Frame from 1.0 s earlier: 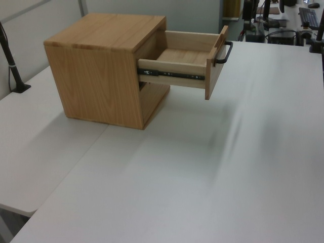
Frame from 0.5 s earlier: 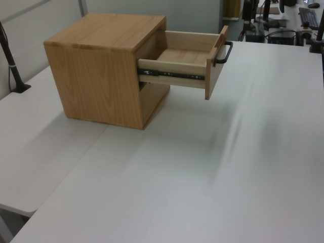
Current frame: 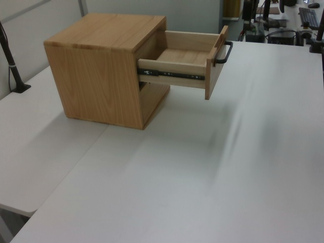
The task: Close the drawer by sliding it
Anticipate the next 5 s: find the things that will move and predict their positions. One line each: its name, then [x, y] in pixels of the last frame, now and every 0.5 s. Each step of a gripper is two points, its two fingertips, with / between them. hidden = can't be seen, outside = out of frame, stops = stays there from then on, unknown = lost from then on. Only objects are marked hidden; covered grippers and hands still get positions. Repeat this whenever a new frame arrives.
wooden drawer with black handle: [185, 62] [185, 62] [185, 62] [181, 61] [163, 59] [133, 56] [123, 55] [121, 55] stops
gripper: [252, 19]/[247, 30] [253, 20]/[251, 31] [255, 33]/[257, 41] [240, 57]/[240, 57] [211, 60]/[211, 60] [178, 51]/[178, 51] [166, 50]/[166, 50] [164, 50]/[164, 50] [164, 48]/[164, 48] [212, 38]/[205, 41] [259, 22]/[245, 32]

